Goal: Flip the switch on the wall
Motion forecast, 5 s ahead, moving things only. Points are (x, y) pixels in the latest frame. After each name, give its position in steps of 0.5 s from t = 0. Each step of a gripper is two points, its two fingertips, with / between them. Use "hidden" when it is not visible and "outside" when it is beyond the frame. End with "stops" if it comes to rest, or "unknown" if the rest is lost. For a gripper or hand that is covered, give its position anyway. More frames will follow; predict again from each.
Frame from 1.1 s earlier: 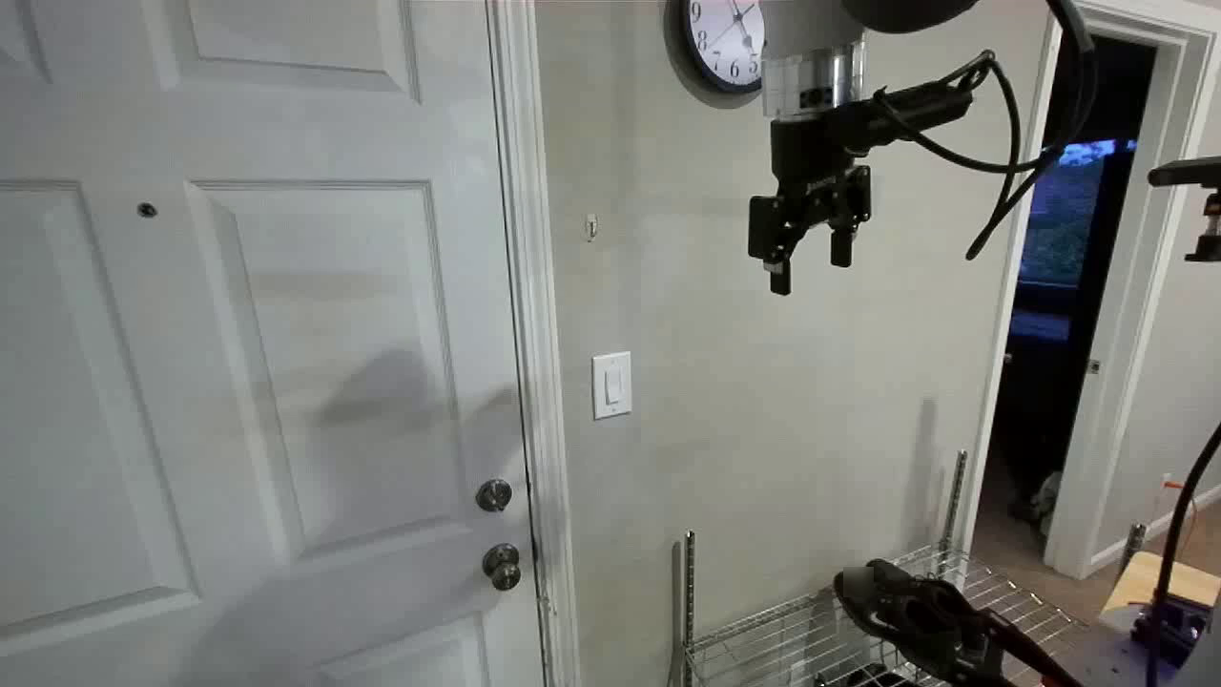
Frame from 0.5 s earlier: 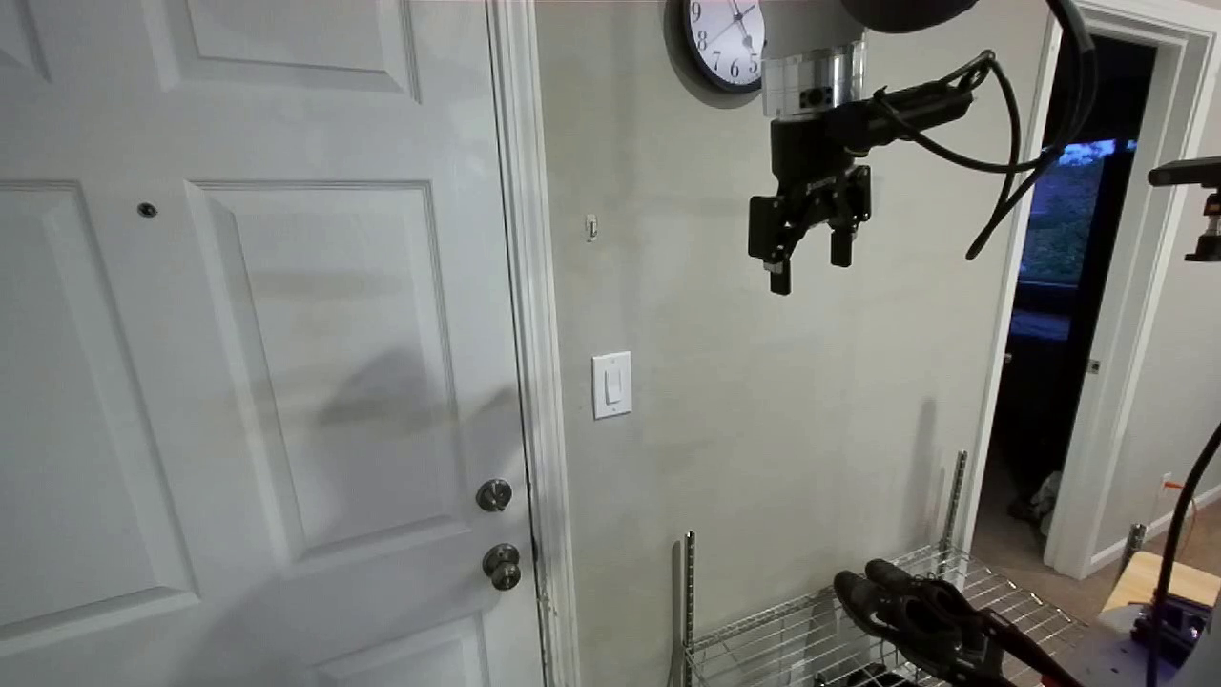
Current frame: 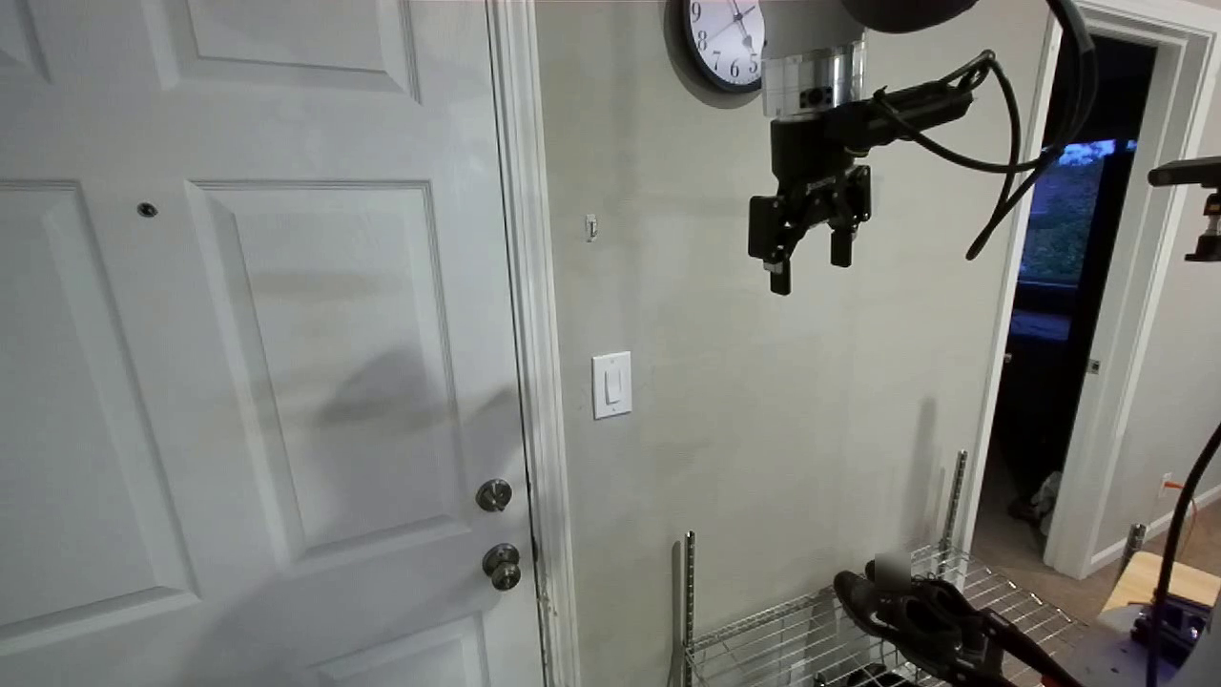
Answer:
gripper: (839, 265)/(783, 290) (832, 278)/(776, 303) (757, 357)/(701, 373) (692, 383)/(636, 389) (689, 384)/(633, 390) (693, 387)/(638, 394) (676, 410)/(642, 413) (631, 428)/(625, 428) (612, 422)/(609, 421) (609, 404)/(607, 404) (611, 394)/(610, 393)

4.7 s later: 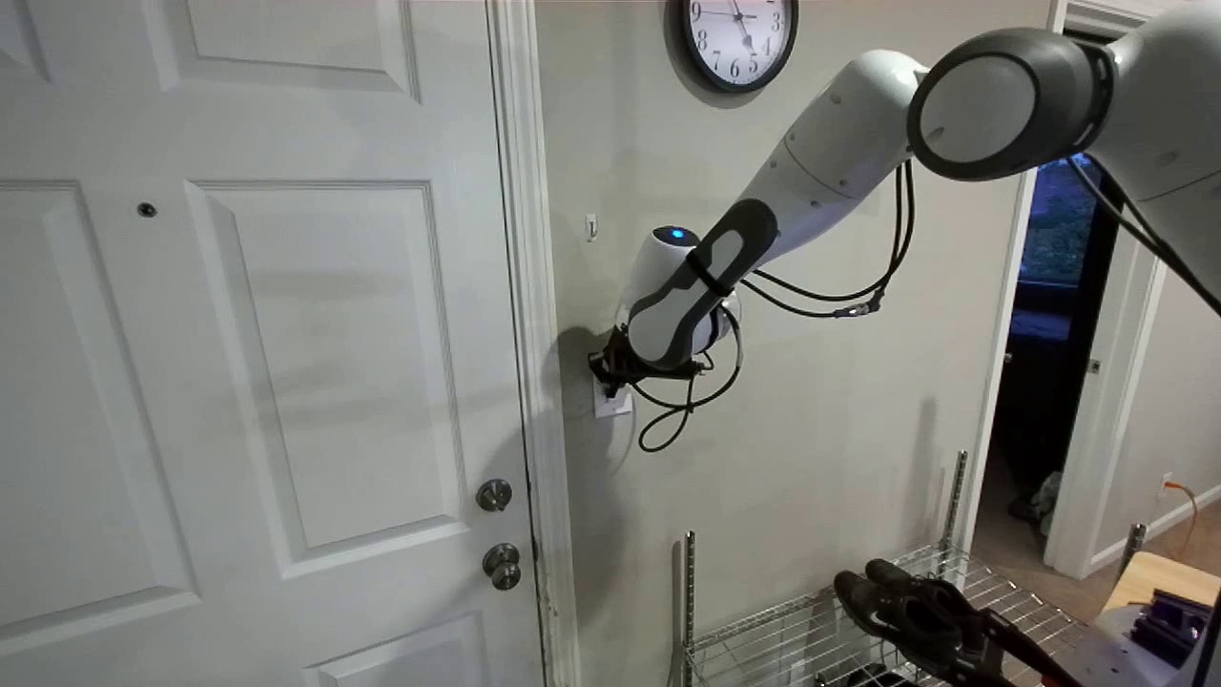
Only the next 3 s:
gripper: (611, 394)/(610, 393) (612, 394)/(610, 394) (634, 424)/(632, 424) (628, 416)/(625, 416) (615, 407)/(613, 406) (613, 406)/(611, 405) (607, 424)/(606, 424)

